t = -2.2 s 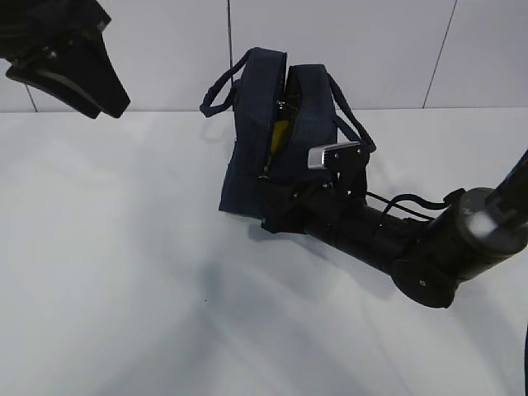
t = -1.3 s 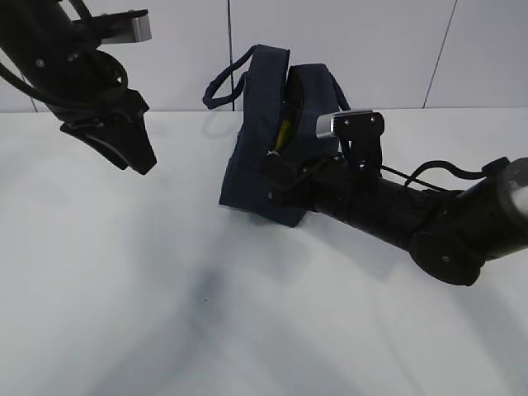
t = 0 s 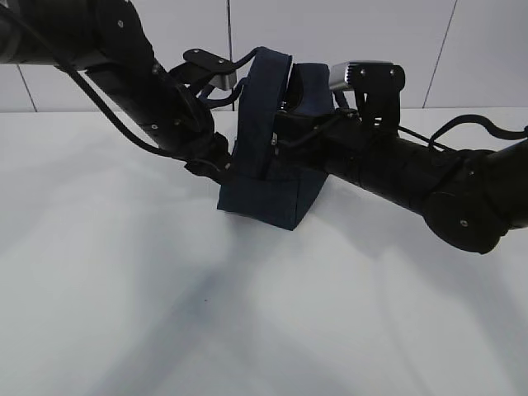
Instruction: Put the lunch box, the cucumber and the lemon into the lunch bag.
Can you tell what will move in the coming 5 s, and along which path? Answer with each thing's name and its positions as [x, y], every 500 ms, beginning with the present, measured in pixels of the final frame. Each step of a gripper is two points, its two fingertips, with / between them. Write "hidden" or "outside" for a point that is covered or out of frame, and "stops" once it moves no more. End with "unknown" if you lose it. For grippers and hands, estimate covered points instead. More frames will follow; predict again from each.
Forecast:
navy lunch bag: [277, 140] [277, 140] [277, 140] [277, 140] [277, 140] [279, 140] [280, 140] [281, 142] [282, 147] [282, 153] [283, 158]
robot's left gripper: [219, 168]/[235, 179] [241, 157]/[257, 167] [249, 166]/[250, 166] [249, 165]/[249, 165] [248, 166]/[248, 166] [249, 164]/[249, 165] [249, 164]/[249, 164] [248, 168]/[248, 168] [247, 180]/[248, 180] [246, 196]/[246, 196] [245, 204]/[245, 204]
robot's right gripper: [272, 127]/[272, 127] [274, 125]/[275, 125] [280, 121]/[280, 121] [275, 98]/[276, 98] [279, 68]/[280, 68] [301, 60]/[301, 60] [304, 42]/[304, 42] [311, 44]/[312, 44] stops

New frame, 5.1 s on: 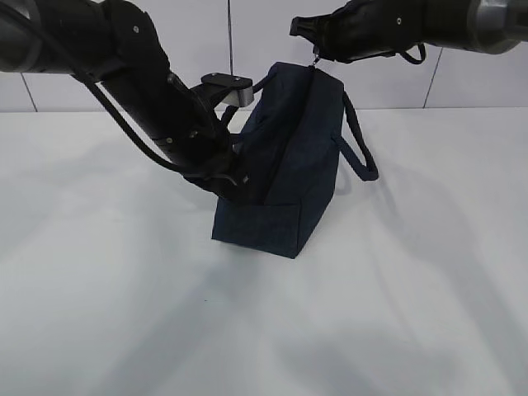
navy lunch bag: [283, 159] [285, 157] [285, 155] [285, 156] [283, 157] [277, 167] [269, 176] [261, 185] [257, 188] [256, 186] [251, 186]
robot's left gripper: [244, 204]/[245, 205] [209, 184]/[232, 190] [226, 95]/[265, 100] [256, 92]/[293, 94] [288, 109]/[289, 109] [284, 123]/[284, 123] [271, 134]/[271, 134] [262, 139]/[262, 139] [244, 127]/[260, 129] [254, 108]/[277, 107] [271, 117]/[273, 117]
robot's right gripper: [315, 46]/[315, 46] [317, 46]/[317, 46] [316, 46]/[317, 46] [315, 47]/[315, 47] [316, 49]/[316, 49] [317, 54]/[317, 54] [315, 85]/[316, 85] [307, 107]/[307, 107] [309, 95]/[309, 95] [307, 98]/[307, 98] [307, 101]/[307, 101]

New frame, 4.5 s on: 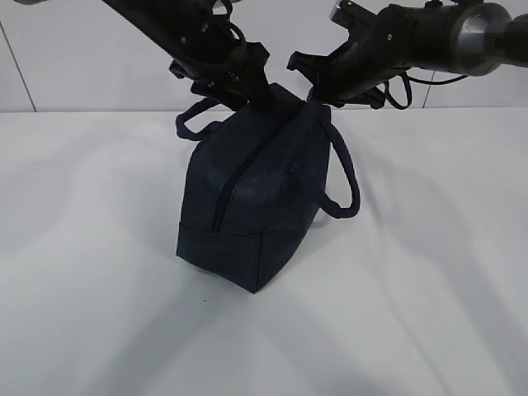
navy lunch bag: [257, 186] [251, 186] [246, 186] [241, 186] [239, 187] [237, 188] stops
robot's left gripper: [252, 106]/[276, 105] [270, 117]/[273, 117] [264, 115]/[264, 115] [263, 115]/[263, 115] [263, 115]/[263, 115] [262, 116]/[262, 116] [255, 120]/[259, 121] [224, 124]/[243, 127] [178, 82]/[204, 85] [103, 31]/[135, 35] outside
robot's right gripper: [307, 98]/[307, 98] [307, 101]/[307, 101] [305, 115]/[306, 116] [311, 122]/[311, 122] [310, 136]/[311, 136] [309, 138]/[309, 138] [301, 119]/[319, 124] [319, 82]/[344, 84] [328, 49]/[354, 50] [404, 31]/[437, 30] outside

